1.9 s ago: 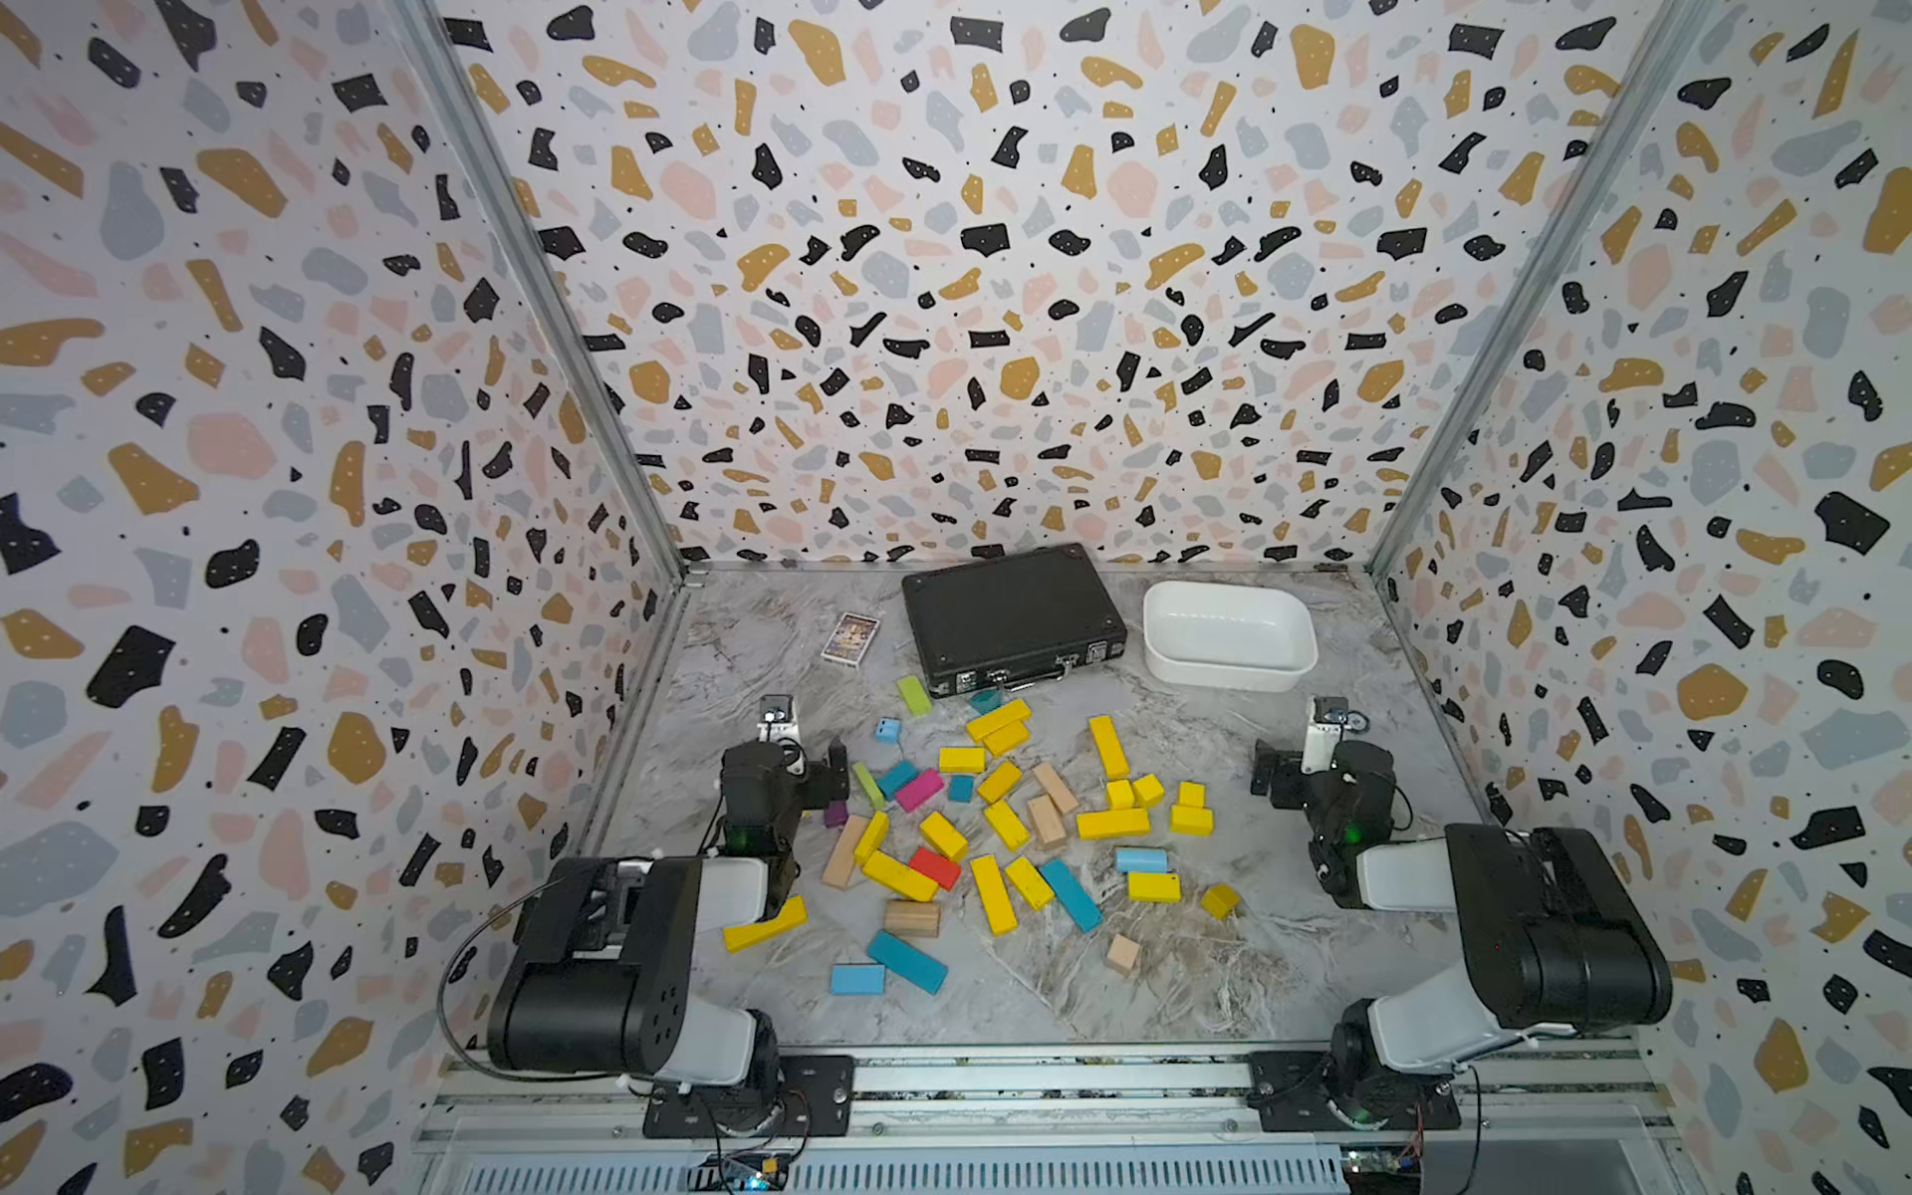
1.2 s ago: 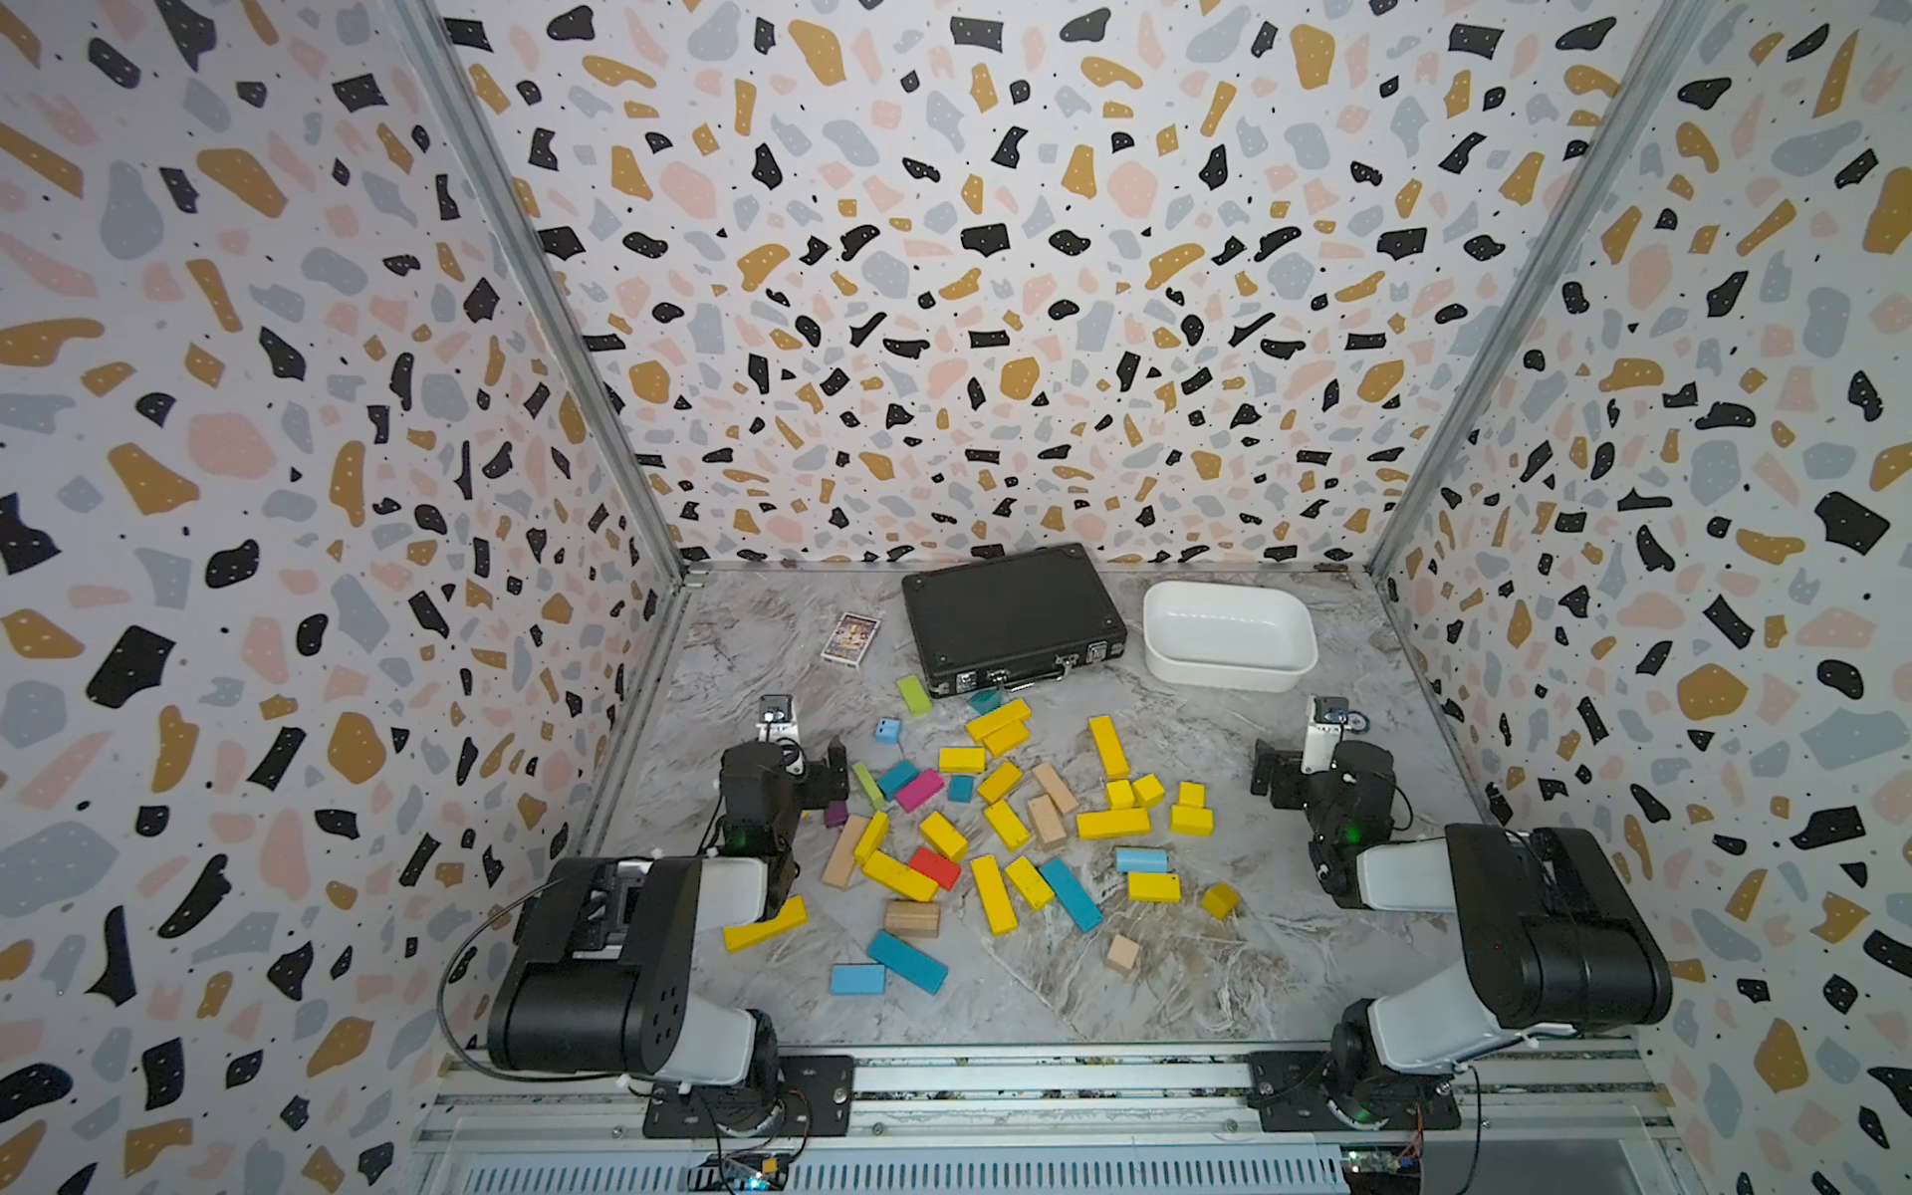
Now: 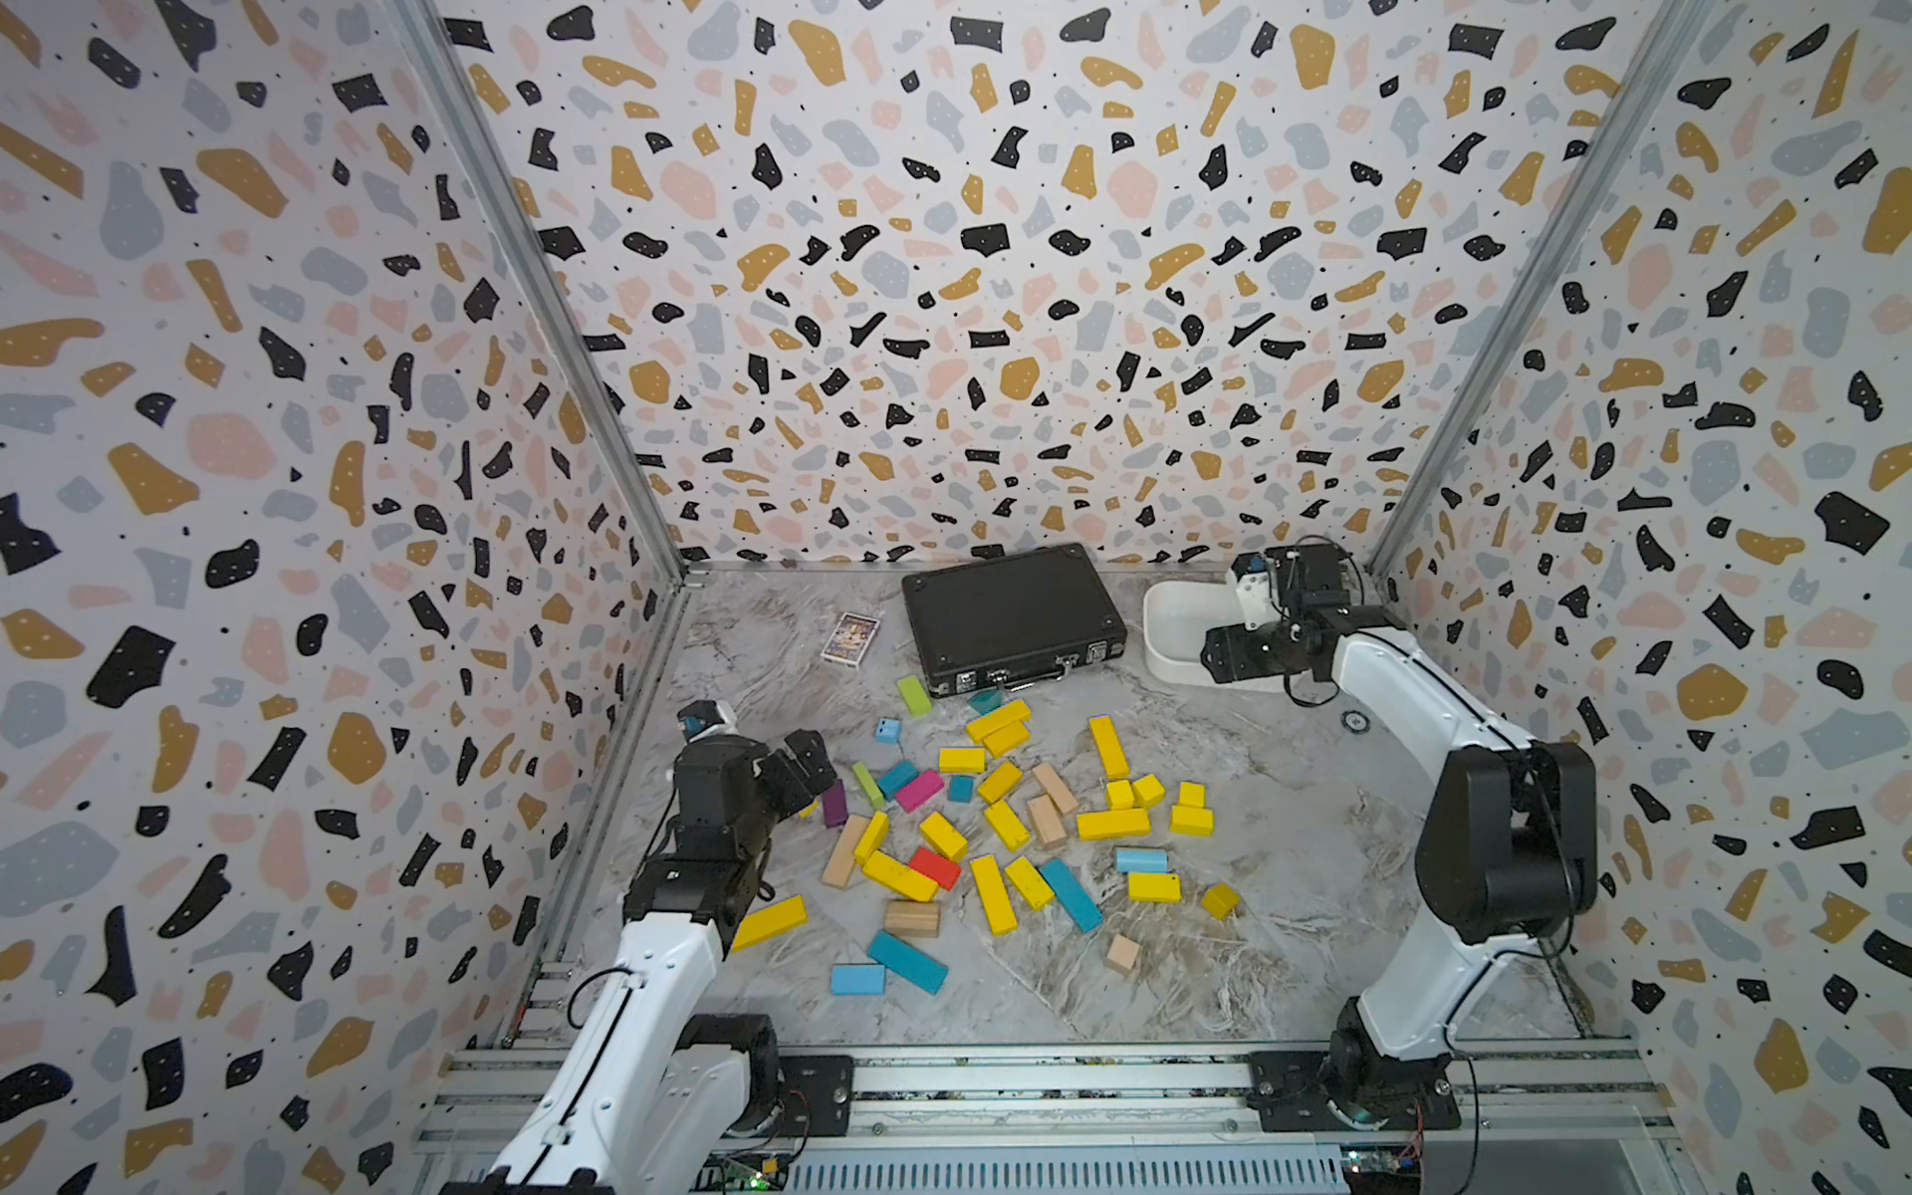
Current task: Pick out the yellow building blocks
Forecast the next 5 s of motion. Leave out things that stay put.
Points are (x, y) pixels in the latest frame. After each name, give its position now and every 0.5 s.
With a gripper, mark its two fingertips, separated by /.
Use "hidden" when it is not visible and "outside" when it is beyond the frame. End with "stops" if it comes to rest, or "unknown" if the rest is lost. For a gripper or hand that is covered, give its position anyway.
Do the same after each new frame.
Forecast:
white plastic tray: (1228, 633) (1228, 633) (1222, 646) (1211, 669) (1196, 690) stops
long yellow block: (1111, 822) (1111, 822) (1111, 822) (1111, 822) (1111, 822) (1111, 822) (1111, 822) (1111, 822) (1111, 820) (1144, 759) (1167, 706)
left gripper: (813, 732)/(833, 777) (822, 747)/(845, 789) (842, 749)/(862, 785) (888, 744)/(906, 778) (966, 729)/(980, 765) (1023, 716)/(1032, 755) (974, 719)/(983, 762) (935, 715)/(947, 761) (916, 710)/(931, 757) stops
right gripper: (1207, 636)/(1213, 678) (1147, 621)/(1156, 657) (1136, 648)/(1143, 676) (1122, 679)/(1128, 703) (1125, 688)/(1131, 716) (1144, 765)/(1162, 802) (1126, 810)/(1142, 841) (1112, 810)/(1120, 842) (1107, 807)/(1108, 836) (1143, 745)/(1132, 769) (1169, 689)/(1147, 707)

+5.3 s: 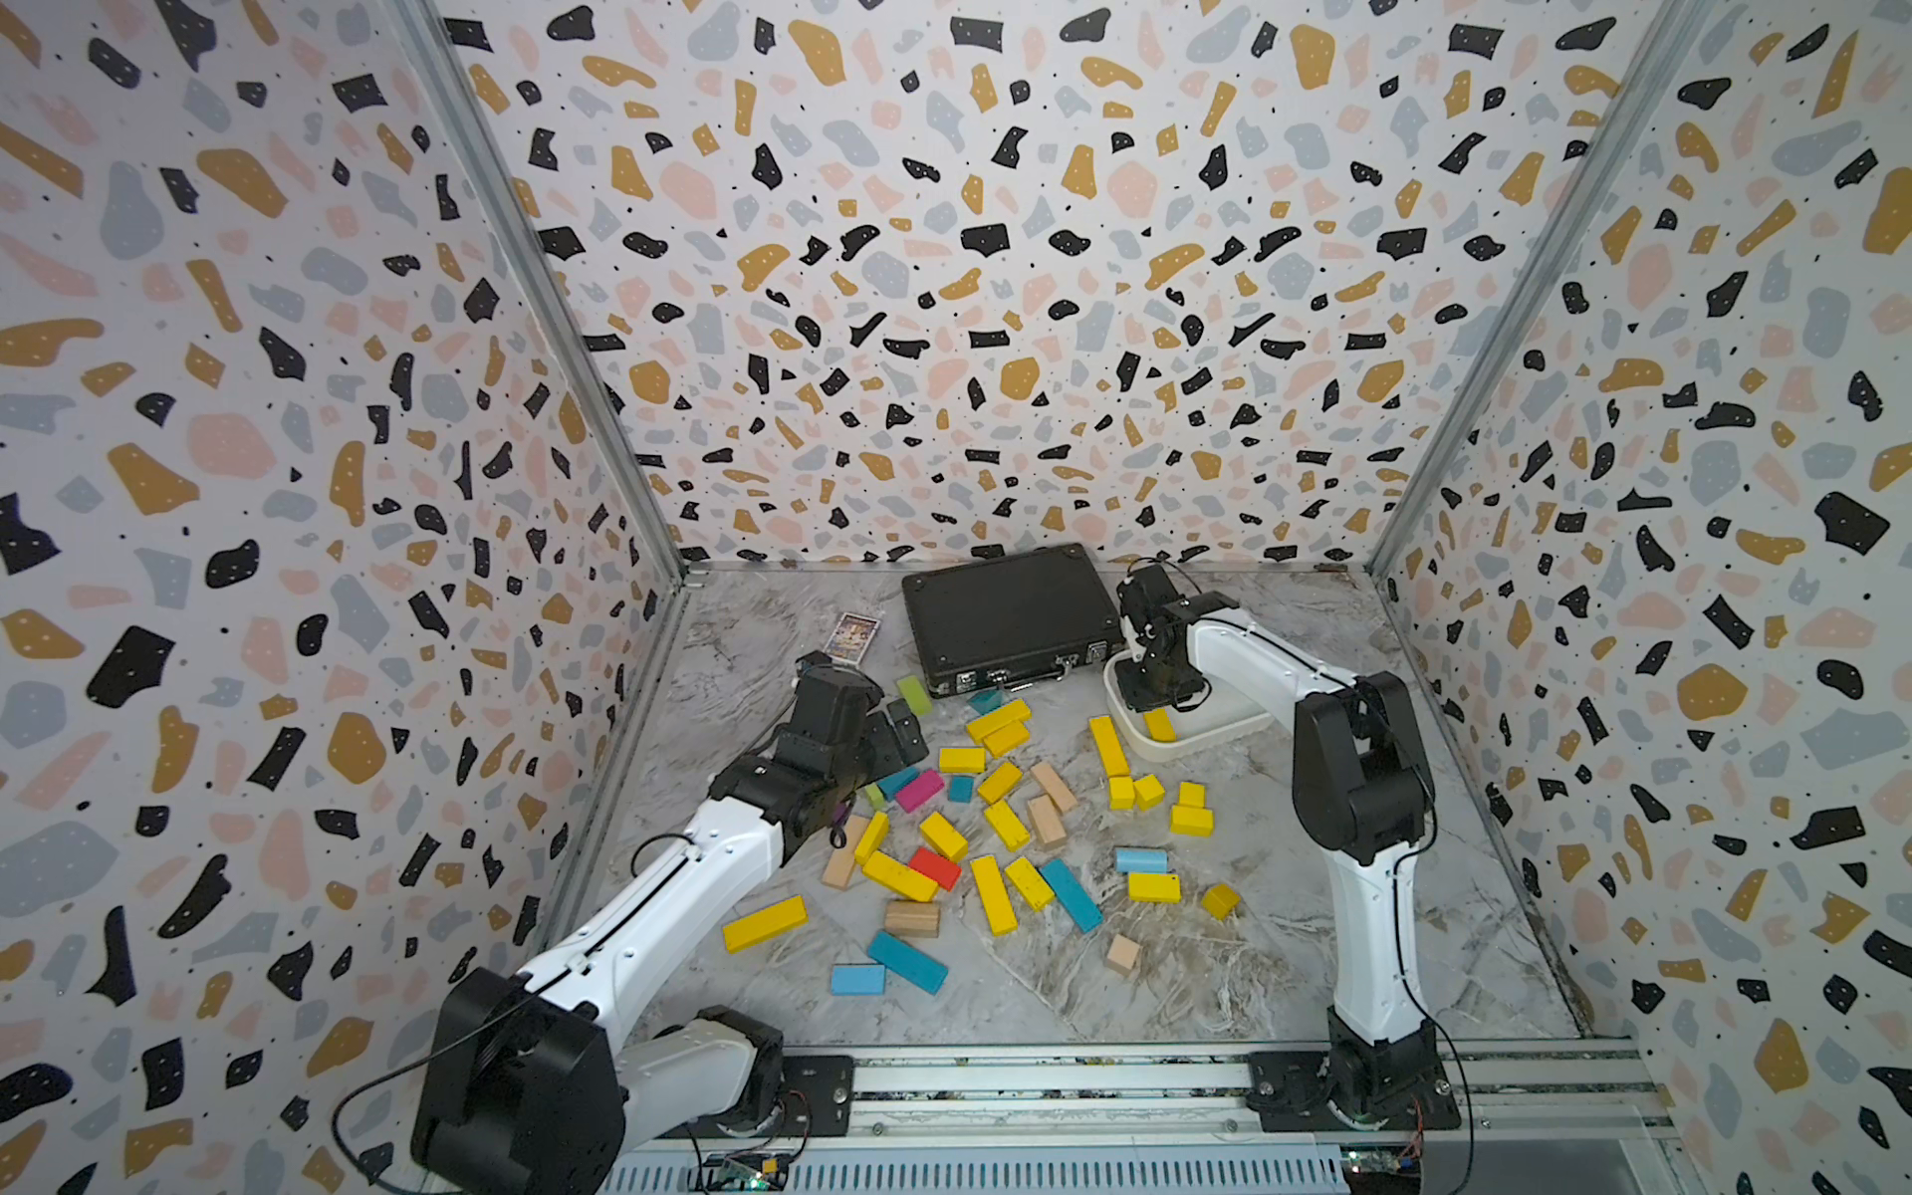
white plastic tray: (1198, 690) (1198, 690) (1198, 690) (1240, 687) (1237, 690) (1226, 699) (1213, 711) stops
long yellow block: (1153, 717) (1146, 717) (1144, 717) (1198, 711) (1200, 714) (1185, 722) (1165, 732) stops
left gripper: (905, 702)/(923, 750) (913, 703)/(930, 750) (923, 705)/(938, 750) (923, 711)/(938, 753) (926, 711)/(941, 753) (921, 718)/(934, 761) (914, 726)/(926, 771) (907, 740)/(919, 787) (934, 801)/(905, 839) (955, 806)/(907, 837) (954, 813)/(918, 836)
right gripper: (1156, 696)/(1132, 711) (1195, 684)/(1183, 703) (1243, 669)/(1255, 693) (1234, 660)/(1246, 687) (1174, 680)/(1186, 705) (1140, 695)/(1152, 719) (1111, 708)/(1123, 732) (1114, 704)/(1125, 733) (1151, 733)/(1160, 770) stops

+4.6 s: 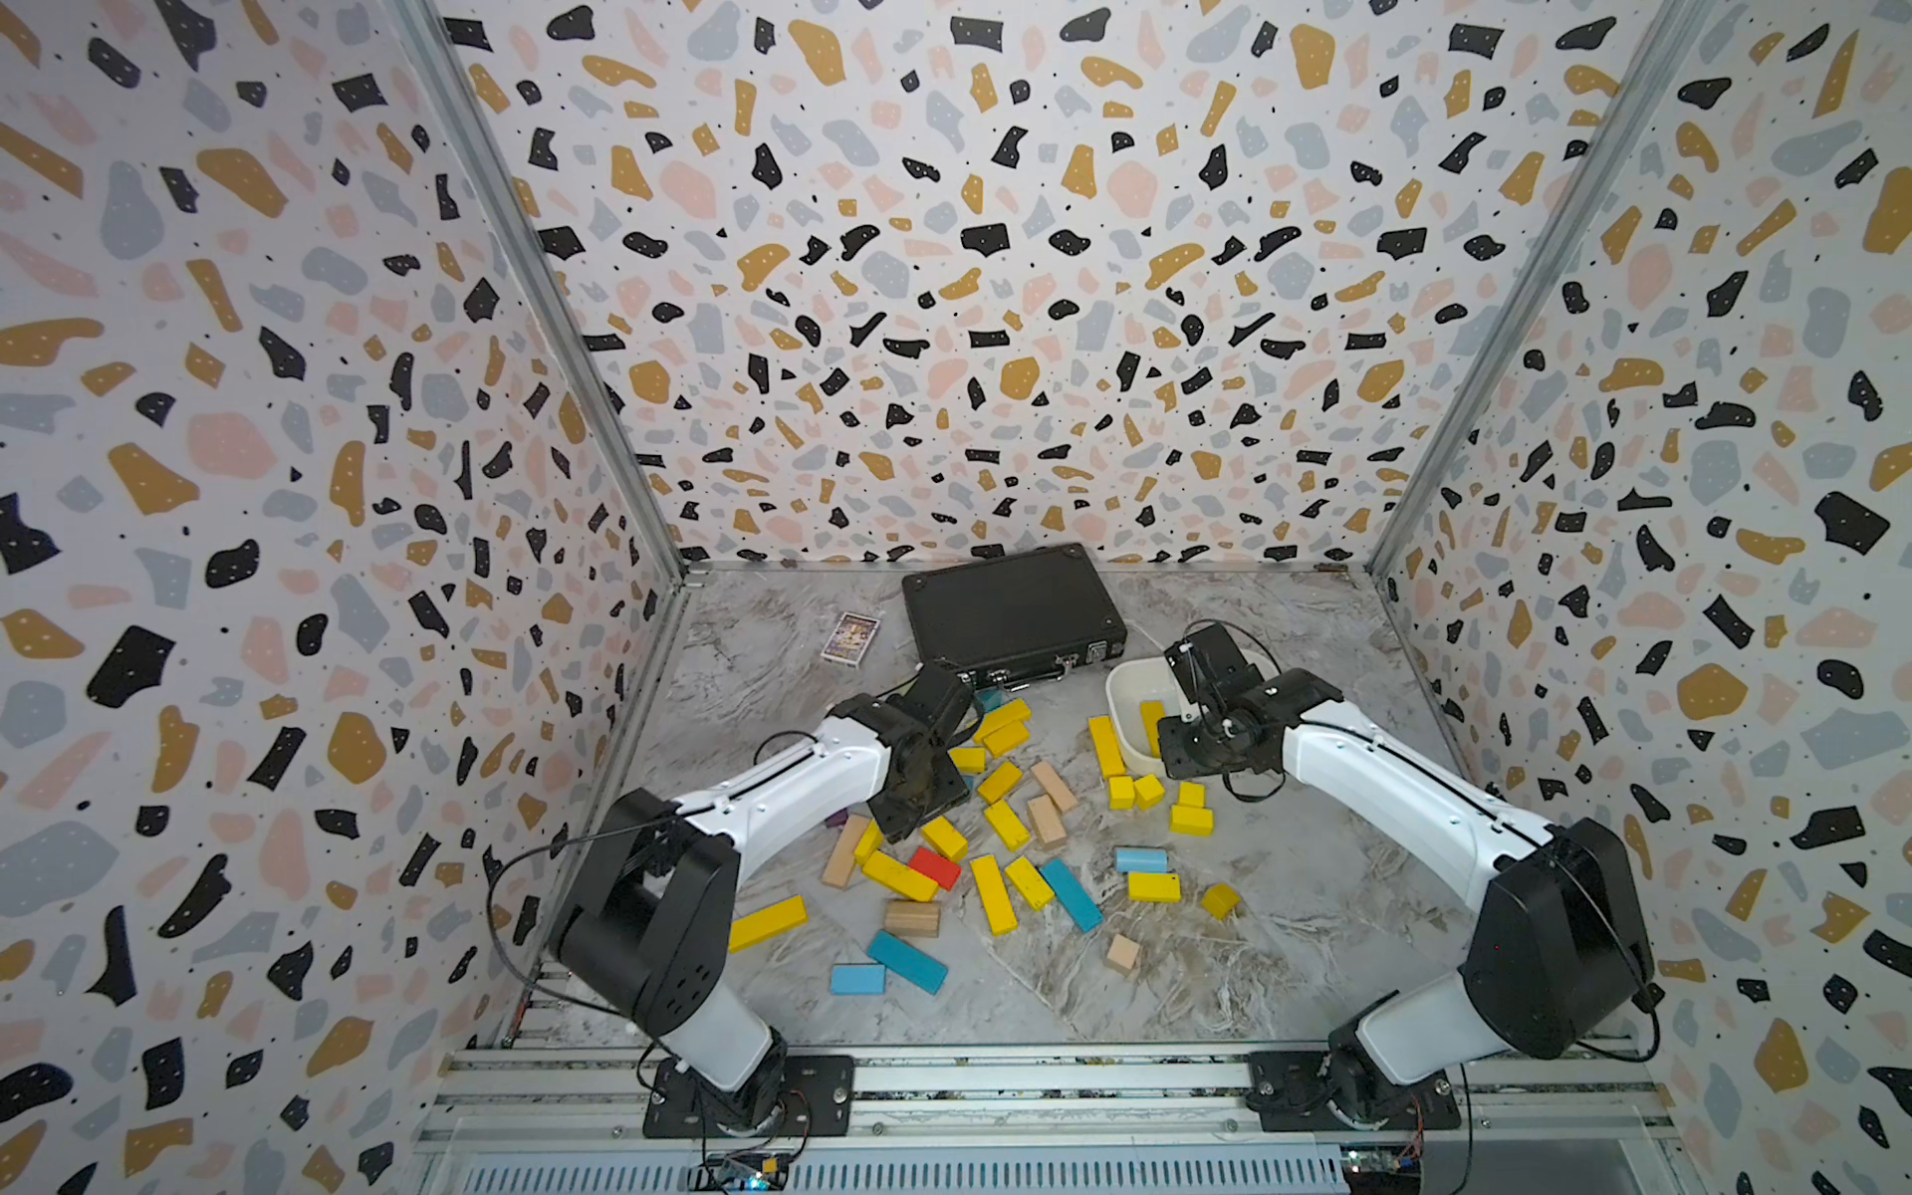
yellow rectangular block: (941, 834) (944, 836) (947, 839) (1014, 780) (1028, 768) (1030, 768) (1040, 763) hidden hidden (1198, 723) (1196, 721)
left gripper: (959, 804)/(908, 834) (953, 816)/(920, 836) (956, 819)/(929, 834) (1016, 756)/(996, 774) (1028, 744)/(1010, 762) (1028, 742)/(1010, 762) (1032, 725)/(1011, 755) (992, 725)/(979, 769) (936, 774)/(913, 806) (909, 826)/(852, 832) (903, 823)/(841, 820)
right gripper: (1162, 738)/(1168, 777) (1162, 738)/(1168, 777) (1162, 738)/(1168, 777) (1097, 750)/(1096, 787) (1056, 739)/(1060, 777) (1041, 741)/(1051, 774) (1043, 747)/(1052, 774) (1122, 720)/(1133, 748) (1182, 699)/(1202, 726) (1177, 708)/(1206, 725) (1193, 710)/(1212, 739)

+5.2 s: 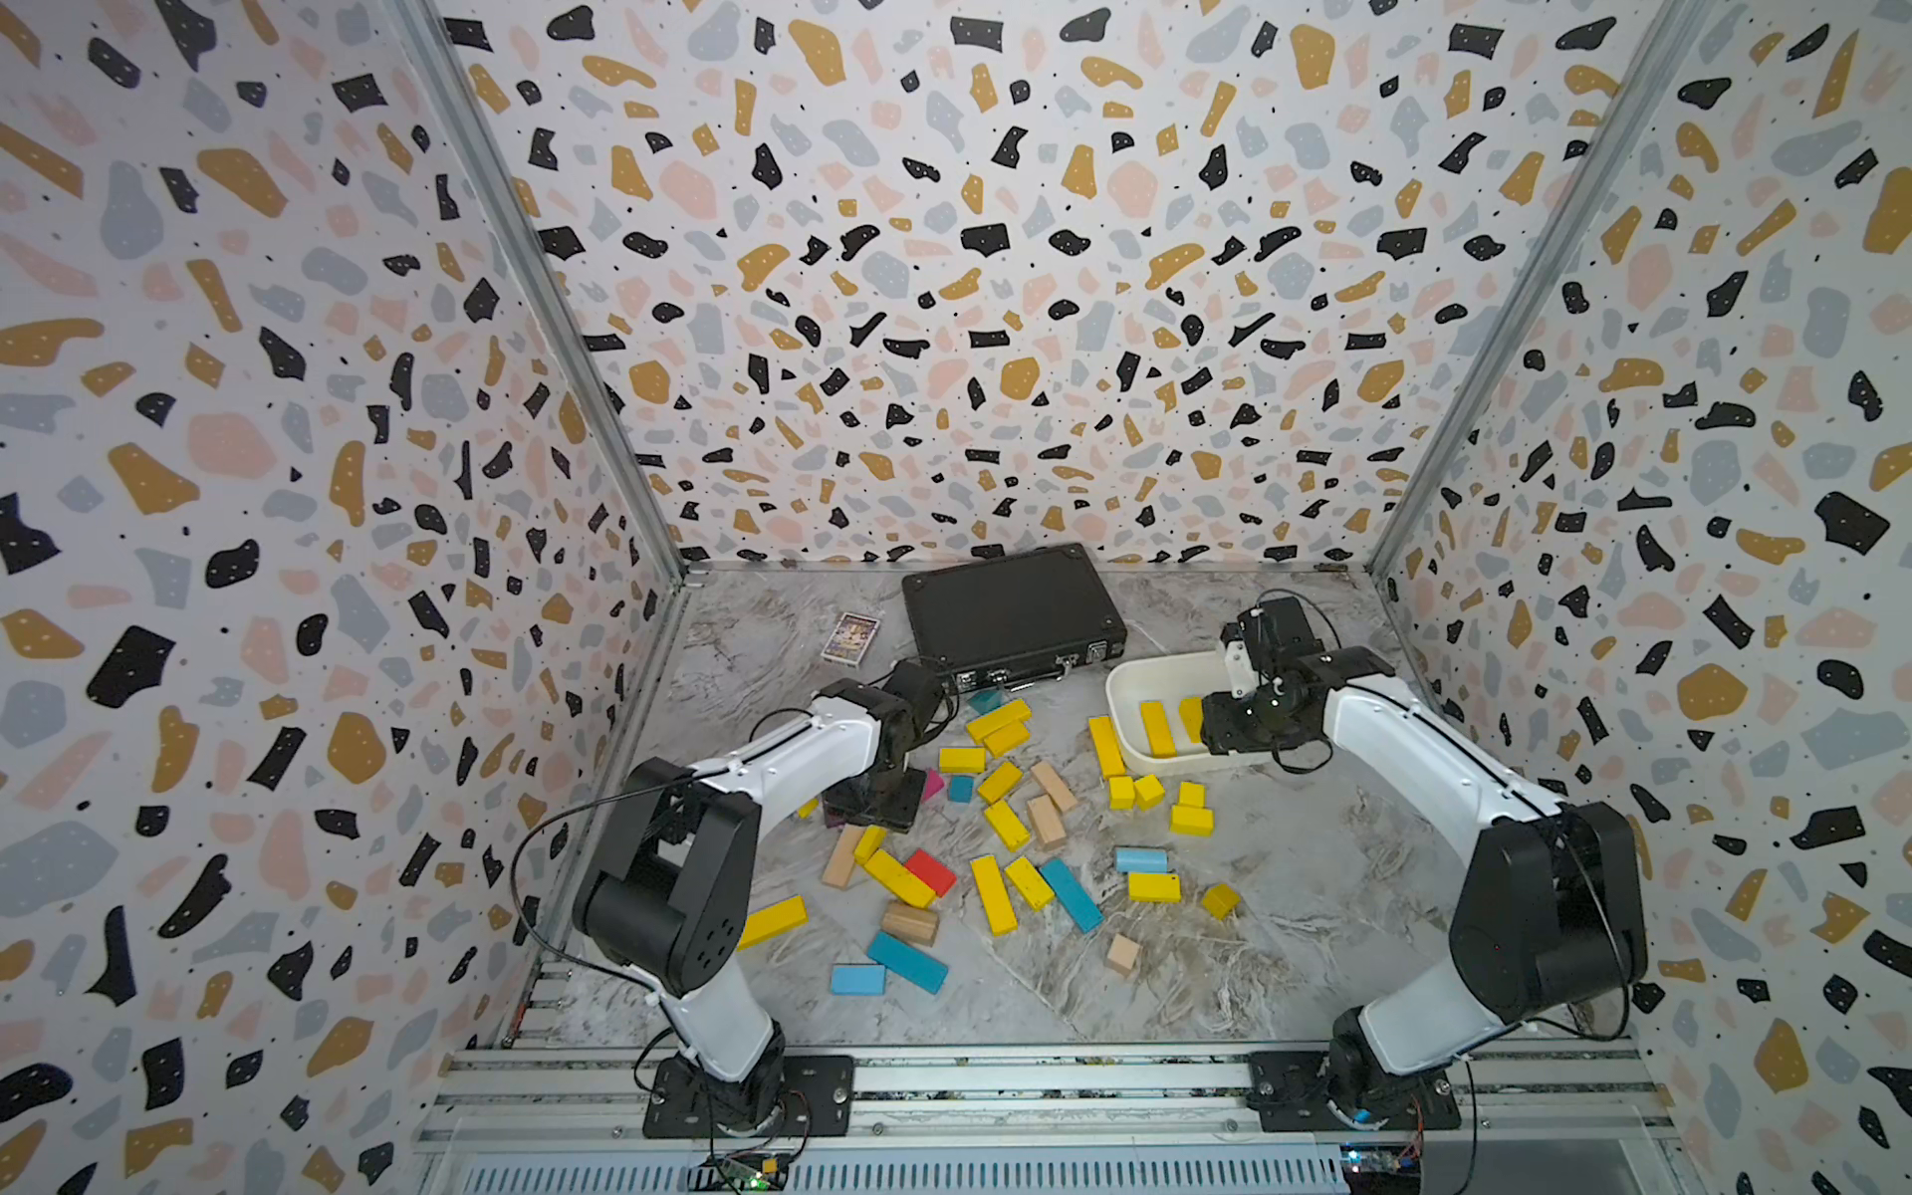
slim yellow block: (872, 836) (872, 836) (882, 827) (947, 792) (1010, 759) (1012, 761) (1028, 756) hidden (1138, 729) (1135, 732) hidden
left gripper: (902, 825)/(840, 819) (899, 822)/(860, 819) (902, 812)/(868, 814) (955, 769)/(931, 784) (1007, 730)/(992, 757) (1008, 733)/(992, 762) (1013, 720)/(992, 762) (959, 741)/(953, 780) (947, 768)/(932, 804) (944, 777)/(923, 816) (905, 854)/(854, 899)
right gripper: (1204, 711)/(1213, 750) (1210, 723)/(1213, 762) (1207, 720)/(1210, 759) (1120, 729)/(1128, 768) (1030, 739)/(1042, 776) (1013, 745)/(1028, 774) (1019, 750)/(1034, 774) (1165, 699)/(1180, 732) (1129, 717)/(1150, 738) (1135, 708)/(1153, 741) (1105, 798)/(1126, 834)

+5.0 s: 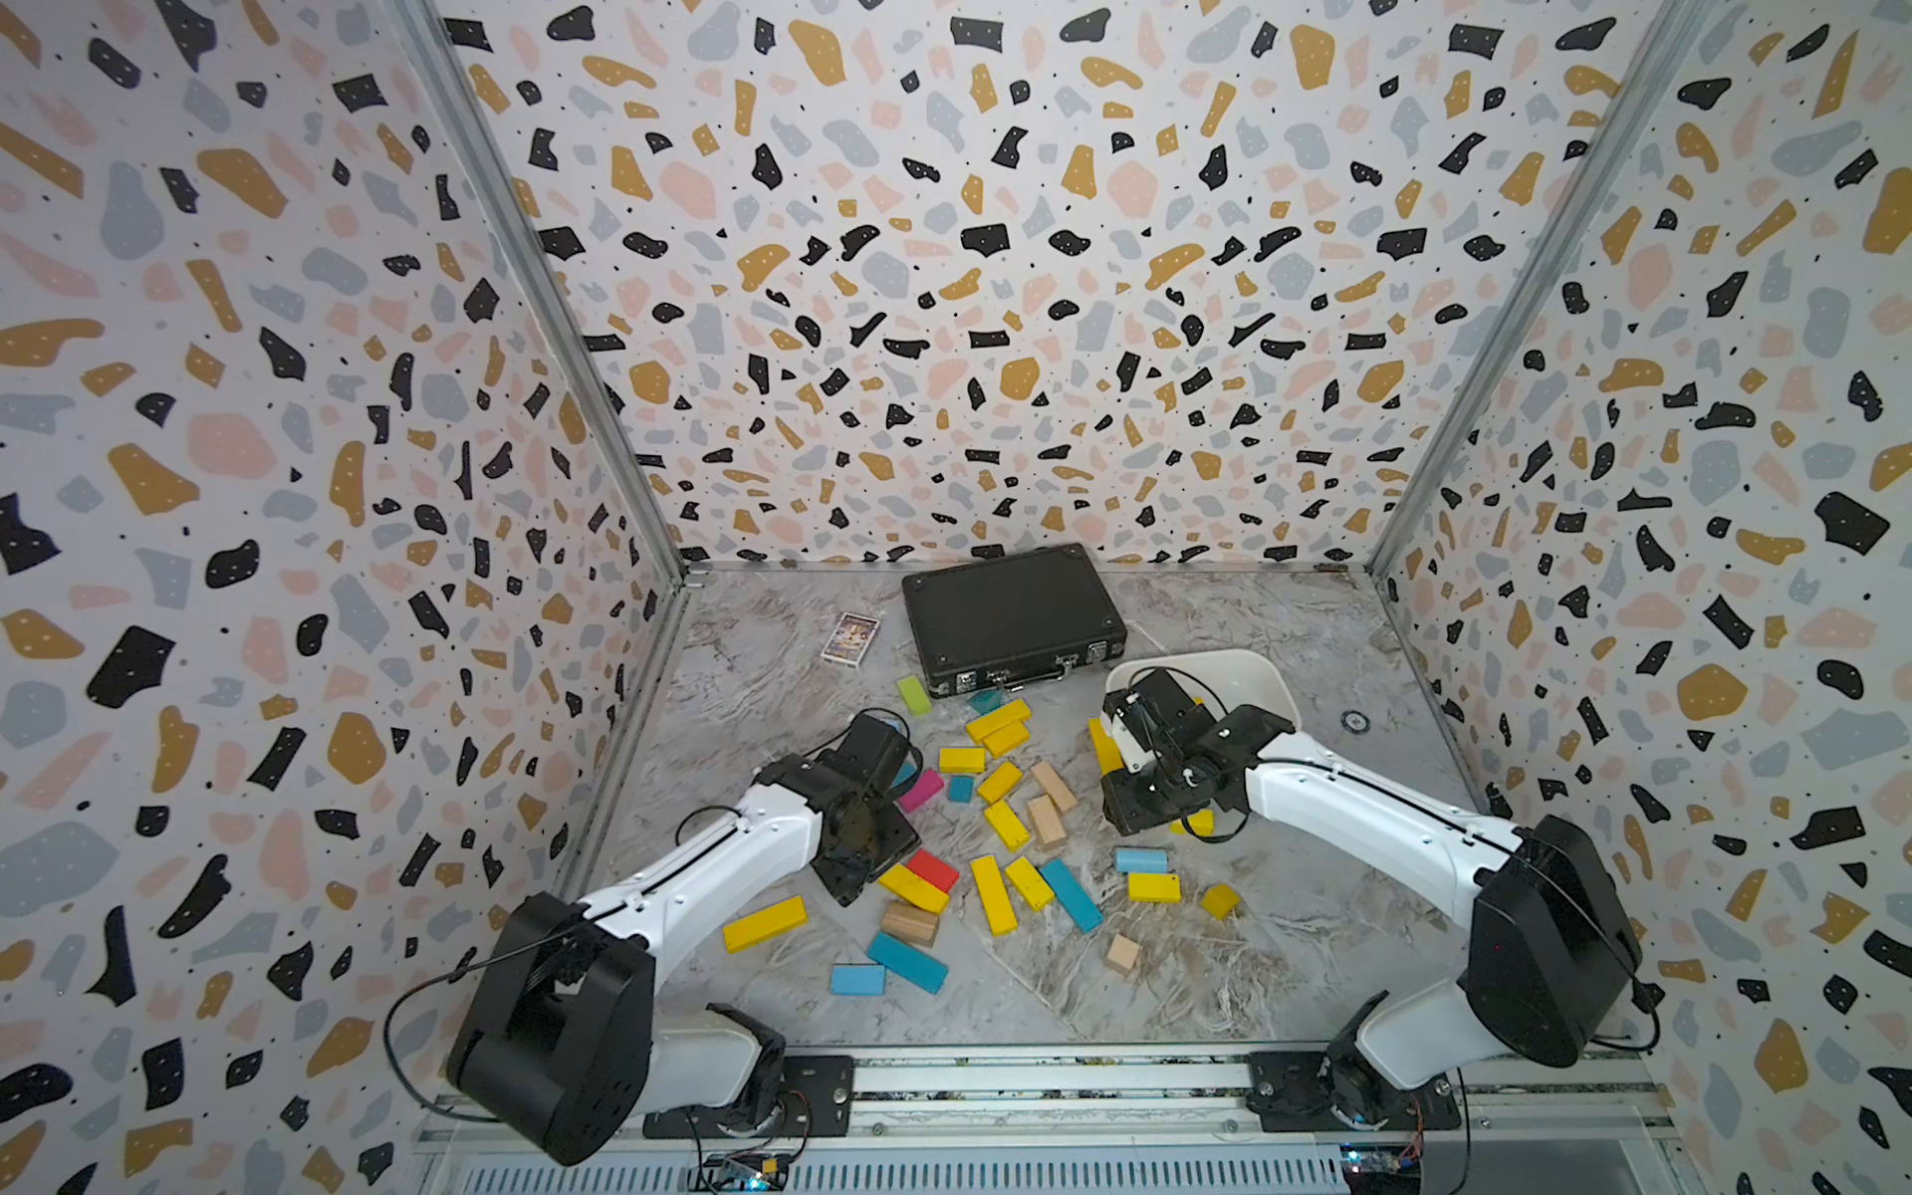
long yellow block: (911, 887) (911, 887) (911, 893) (926, 826) (961, 815) (978, 812) (1001, 800) (1172, 704) (1183, 720) hidden (1186, 723)
left gripper: (905, 854)/(854, 899) (899, 863)/(866, 902) (899, 872)/(875, 896) (919, 798)/(898, 819) (955, 783)/(934, 806) (975, 775)/(953, 803) (982, 753)/(955, 797) (961, 752)/(941, 790) (949, 776)/(909, 813) (947, 789)/(890, 828) (911, 786)/(869, 831)
right gripper: (1105, 798)/(1126, 834) (1123, 789)/(1141, 828) (1123, 789)/(1141, 828) (1076, 789)/(1096, 825) (1008, 791)/(1026, 820) (980, 795)/(998, 818) (997, 789)/(1012, 810) (1162, 707)/(1178, 736) (1151, 719)/(1178, 746) (1138, 717)/(1159, 753) (1010, 890)/(1046, 929)

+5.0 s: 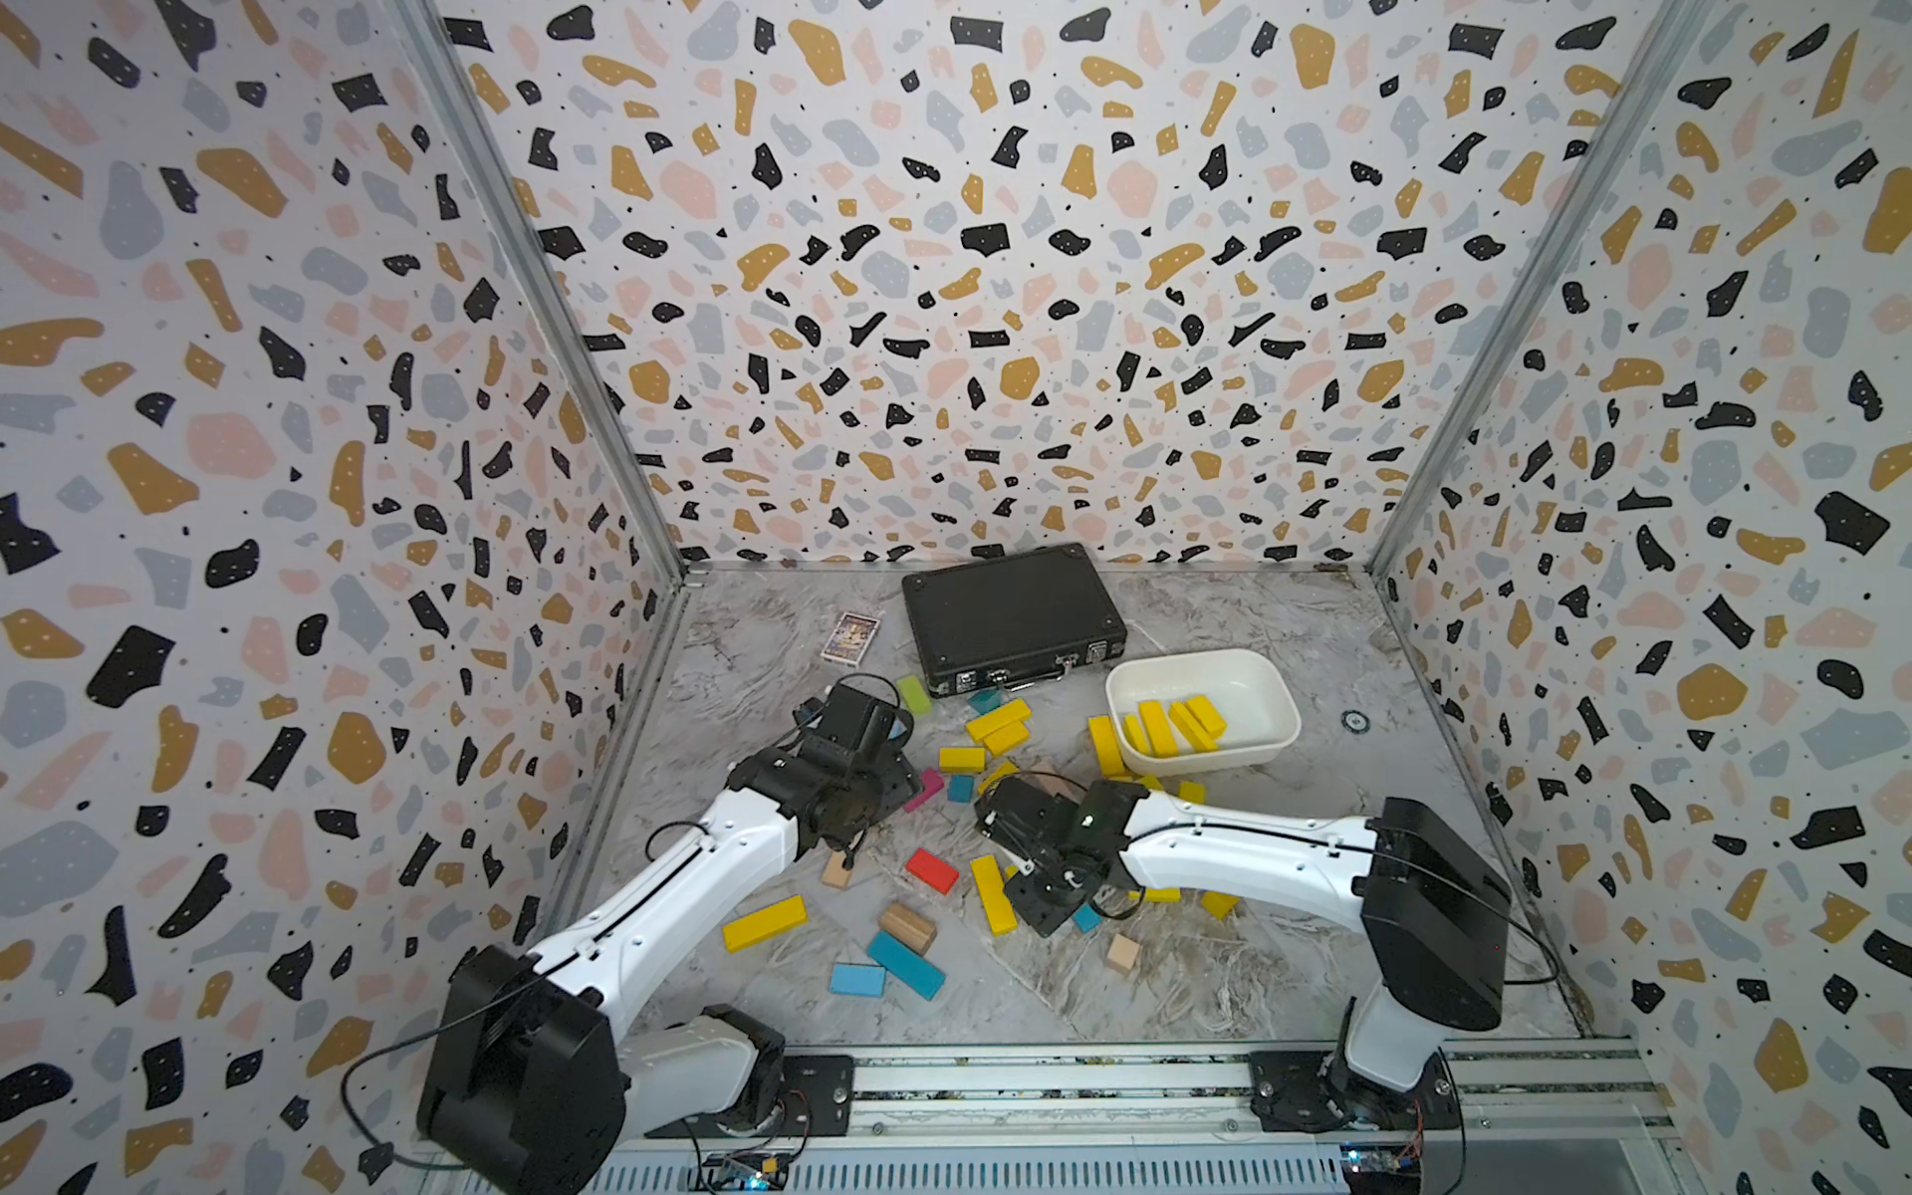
long yellow block: (992, 893) (992, 893) (992, 899) (996, 894) (1036, 859) (1132, 782) (1180, 744) stops
left gripper: (911, 786)/(869, 831) (878, 795)/(840, 842) (878, 798)/(840, 845) (878, 796)/(840, 844) (883, 798)/(843, 845) (896, 805)/(850, 851) (911, 807)/(860, 854) (899, 810)/(848, 857) (822, 872)/(768, 944) (809, 886)/(764, 938) (796, 900)/(759, 931)
right gripper: (1010, 890)/(1046, 929) (971, 893)/(1007, 908) (971, 902)/(1004, 896) (975, 900)/(1006, 891) (1013, 862)/(1042, 856) (1102, 767)/(1130, 777) (1144, 720)/(1174, 738) (1144, 705)/(1171, 732) (1168, 726)/(1183, 765) stops

